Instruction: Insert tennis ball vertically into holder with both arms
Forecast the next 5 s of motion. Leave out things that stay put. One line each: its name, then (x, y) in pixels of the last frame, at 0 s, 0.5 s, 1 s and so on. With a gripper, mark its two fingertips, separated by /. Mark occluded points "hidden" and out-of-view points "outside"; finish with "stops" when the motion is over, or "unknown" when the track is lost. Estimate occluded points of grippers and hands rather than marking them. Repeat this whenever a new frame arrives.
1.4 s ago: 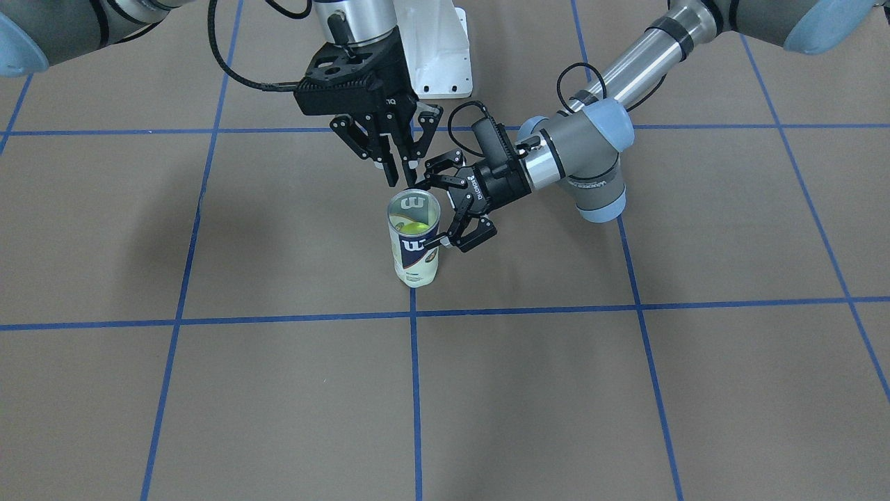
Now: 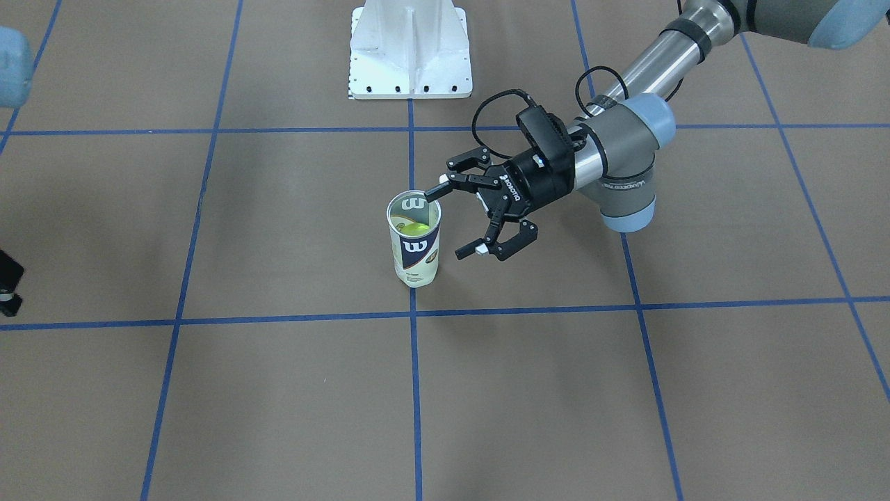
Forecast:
robot's left gripper: (459, 255)/(429, 203) (569, 304)/(525, 253) (728, 348)/(668, 296) (869, 379)/(791, 329) outside outside outside outside outside outside outside
robot's right gripper: (13, 310)/outside outside outside outside outside outside outside outside outside outside outside

